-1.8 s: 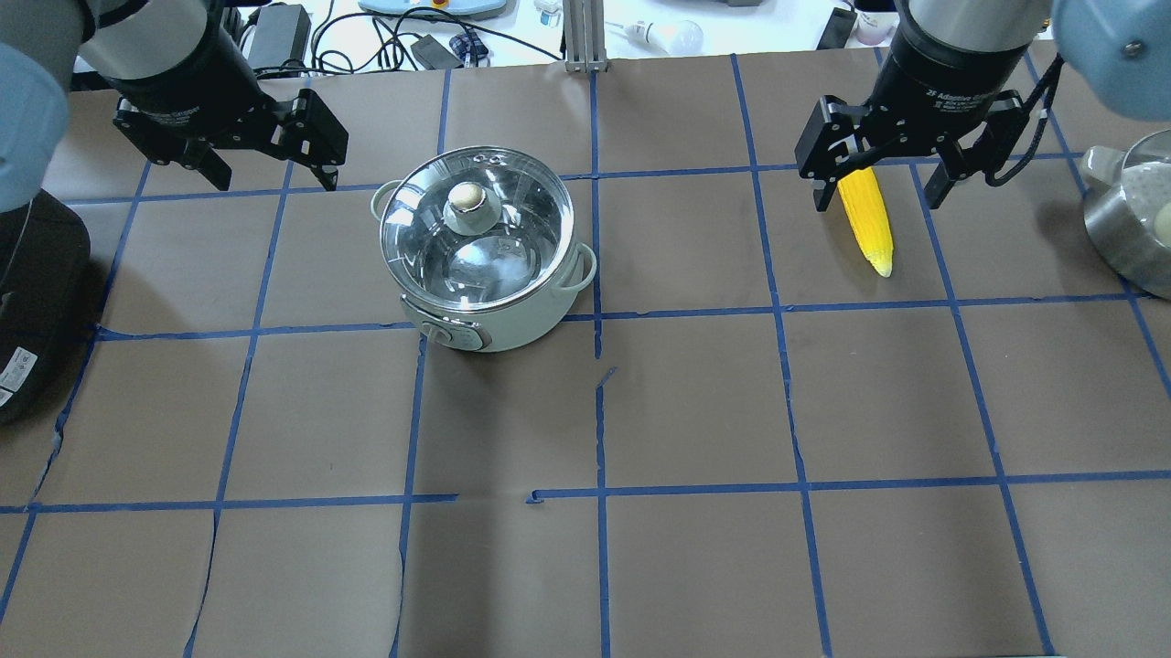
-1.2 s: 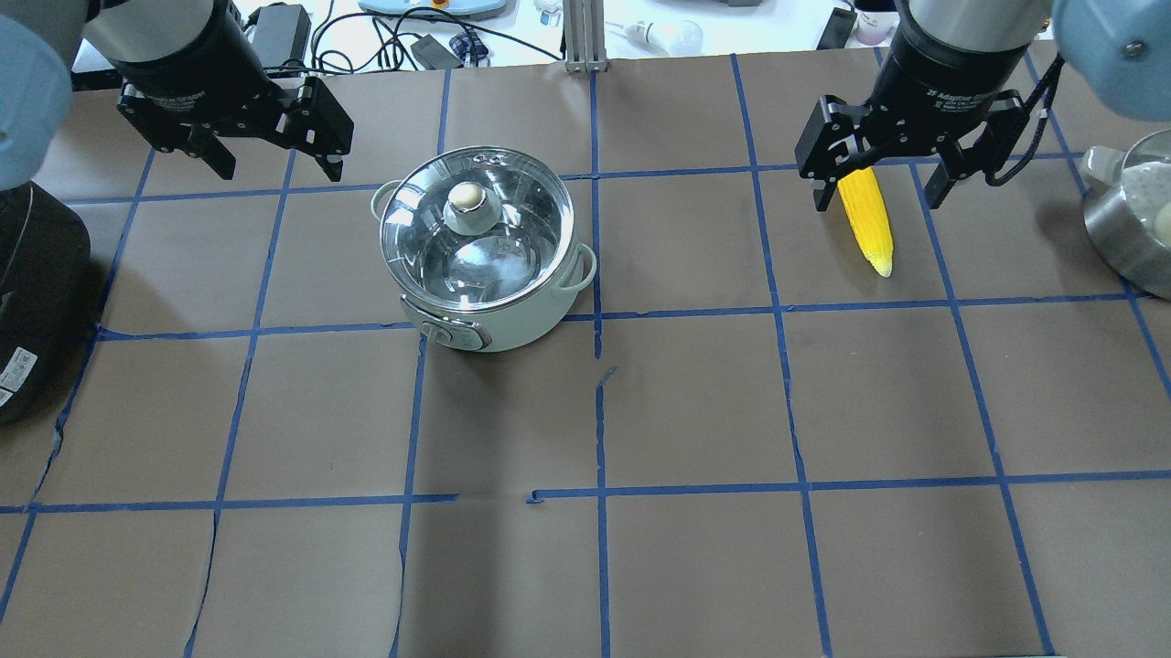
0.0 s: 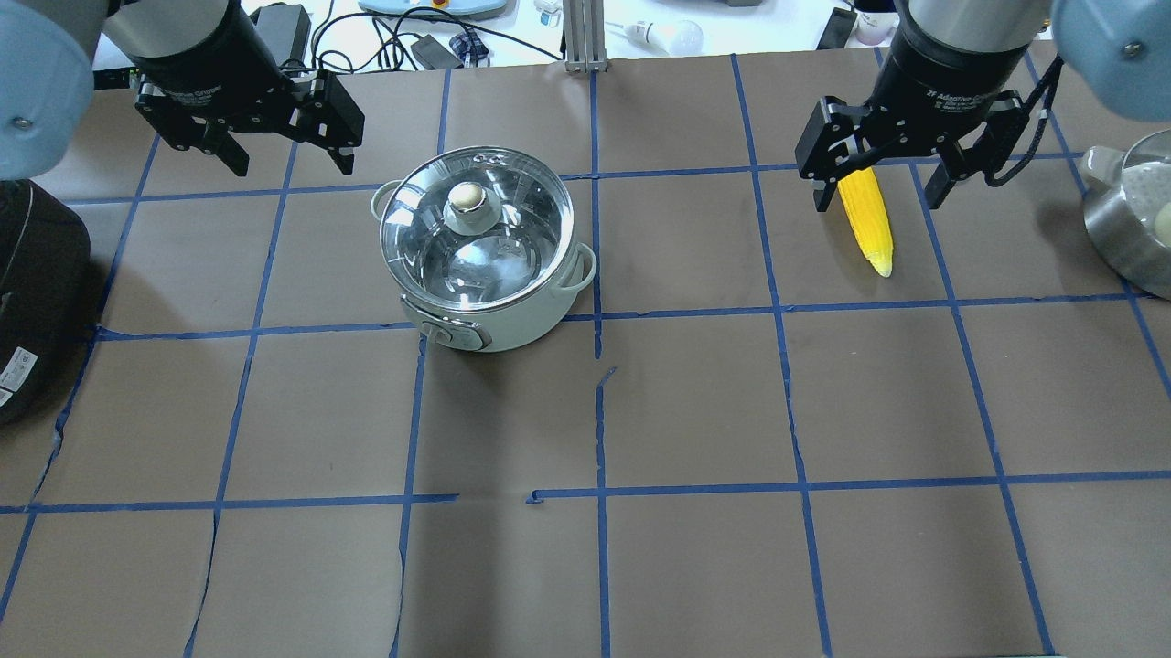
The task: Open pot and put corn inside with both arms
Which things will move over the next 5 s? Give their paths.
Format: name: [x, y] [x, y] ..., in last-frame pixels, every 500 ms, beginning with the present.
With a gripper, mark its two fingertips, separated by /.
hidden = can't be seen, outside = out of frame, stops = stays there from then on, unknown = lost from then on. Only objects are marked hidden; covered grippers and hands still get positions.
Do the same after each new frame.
glass pot lid: [476, 227] [476, 227] [476, 227] [476, 227] [476, 227] [471, 224] [446, 196] [310, 195] [210, 239] [225, 270] [236, 284]
robot's left gripper: [251, 168]/[347, 165] [305, 146]/[395, 139] [402, 168]/[480, 163] [430, 189]/[502, 186] [437, 203]/[503, 201] [451, 203]/[488, 202] [424, 172]/[464, 170] [273, 169]/[314, 165] [182, 216]/[220, 214] [200, 253]/[234, 252] [211, 265]/[244, 264]
robot's right gripper: [823, 204]/[925, 202] [824, 203]/[925, 201] [823, 203]/[925, 201] [823, 204]/[925, 201] [836, 193]/[937, 193] [871, 183]/[971, 188] [903, 160]/[989, 162] [870, 190]/[941, 188] [846, 216]/[908, 211] [838, 226]/[896, 220] [855, 213]/[881, 211]

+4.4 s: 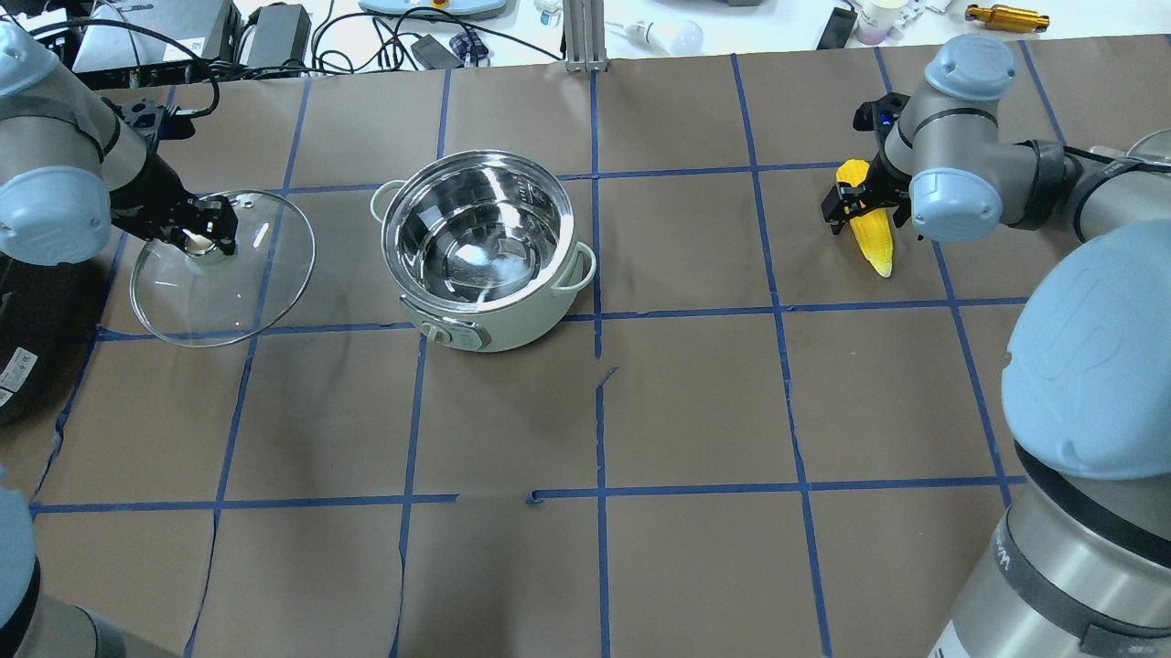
glass pot lid: [223, 267] [235, 282] [242, 295] [246, 299] stops
yellow corn cob: [865, 216] [862, 204] [833, 154] [680, 157] [537, 171] [494, 222] [491, 233] [492, 238] stops
robot's left gripper: [195, 248]/[230, 247] [210, 263]/[243, 262] [217, 276]/[249, 275] [217, 283]/[253, 281] [204, 274]/[253, 272] [182, 242]/[240, 239] [128, 197]/[197, 193] [114, 172]/[191, 171] [194, 150]/[275, 157] [224, 158]/[309, 156] [204, 164]/[305, 159]
robot's right gripper: [838, 226]/[897, 220] [853, 220]/[880, 217] [820, 160]/[849, 157] [655, 113]/[679, 114] [534, 165]/[558, 166] [492, 215]/[514, 216] [482, 222]/[513, 223] [459, 202]/[529, 204] [547, 145]/[622, 143] [694, 147]/[781, 146] [809, 155]/[905, 152]

